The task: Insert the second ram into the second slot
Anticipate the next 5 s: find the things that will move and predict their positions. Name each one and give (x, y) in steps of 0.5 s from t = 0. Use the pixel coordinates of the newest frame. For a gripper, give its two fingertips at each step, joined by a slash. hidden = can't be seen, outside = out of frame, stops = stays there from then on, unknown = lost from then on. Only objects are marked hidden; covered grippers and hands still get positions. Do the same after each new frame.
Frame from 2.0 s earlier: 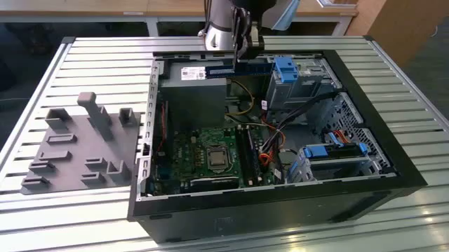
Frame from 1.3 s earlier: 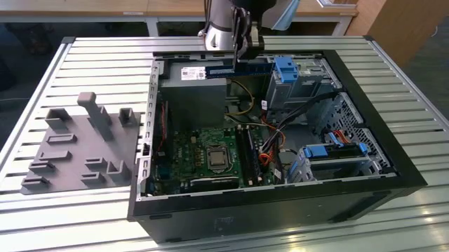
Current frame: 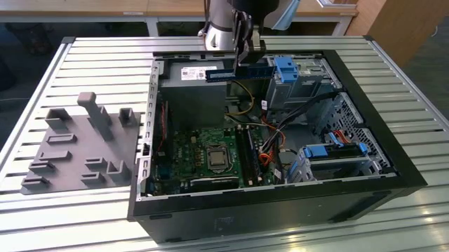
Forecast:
blue RAM stick: (240, 74) (240, 75) (241, 75) (241, 76) (242, 80) (242, 81) (243, 82) stops
gripper: (240, 72)/(241, 74) (241, 73)/(241, 75) (241, 74)/(241, 75) (241, 75)/(241, 77) (242, 79)/(242, 80) (242, 80)/(243, 81) (243, 81)/(243, 82) stops

